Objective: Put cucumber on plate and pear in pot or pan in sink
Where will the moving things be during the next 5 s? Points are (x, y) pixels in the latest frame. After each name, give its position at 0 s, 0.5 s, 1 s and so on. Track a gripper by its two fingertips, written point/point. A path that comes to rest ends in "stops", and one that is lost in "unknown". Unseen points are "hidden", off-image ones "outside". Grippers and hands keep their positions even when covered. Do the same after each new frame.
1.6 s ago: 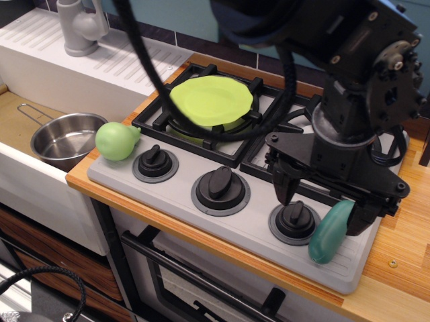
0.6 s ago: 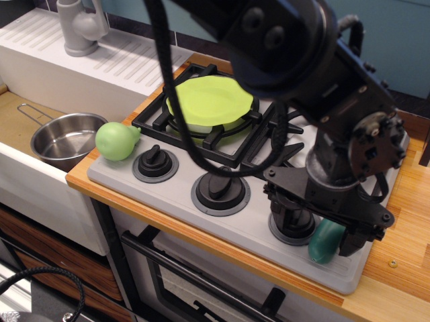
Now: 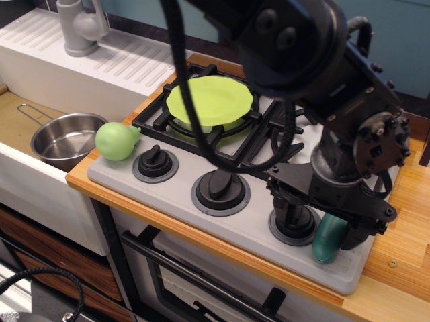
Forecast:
teal toy cucumber: (333, 230) (331, 231) (329, 233) (334, 237) (339, 239) (347, 238) (349, 224) (342, 203) (306, 167) (271, 131) (245, 114)
black robot gripper: (284, 225)/(347, 248) (293, 236)/(359, 263) (302, 248)/(372, 278) (311, 250)/(379, 277) (317, 250)/(383, 276) (325, 248)/(370, 263) (324, 234)/(363, 248) (314, 213)/(353, 229) (283, 177)/(317, 192) (251, 140)/(280, 156) (222, 119)/(247, 134)

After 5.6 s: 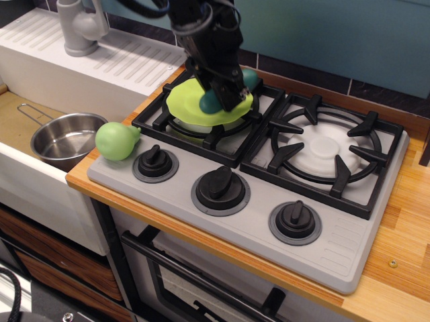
teal toy cucumber: (229, 92) (212, 78) (214, 87) (222, 81) stops
black robot gripper: (208, 96)/(229, 111) (193, 78)/(213, 94) (191, 87)/(215, 106) (188, 93)/(219, 118) (177, 64)/(209, 91) (178, 63)/(209, 90) (160, 66)/(193, 95) (123, 74)/(159, 101) (96, 88)/(131, 114) (87, 109)/(123, 134) (90, 124)/(125, 148)

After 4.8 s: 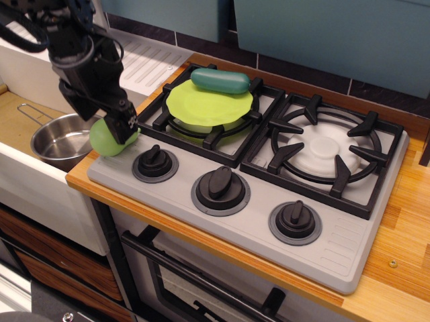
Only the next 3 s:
light green toy pear: (112, 137) (114, 139) (118, 141) (93, 126) (69, 112) (67, 125) (64, 142)
black robot gripper: (87, 120)/(122, 144) (96, 131)/(130, 154) (101, 135)/(134, 156) (79, 121)/(106, 141) (56, 107)/(79, 125) (51, 124)/(72, 140) (36, 134)/(57, 149)

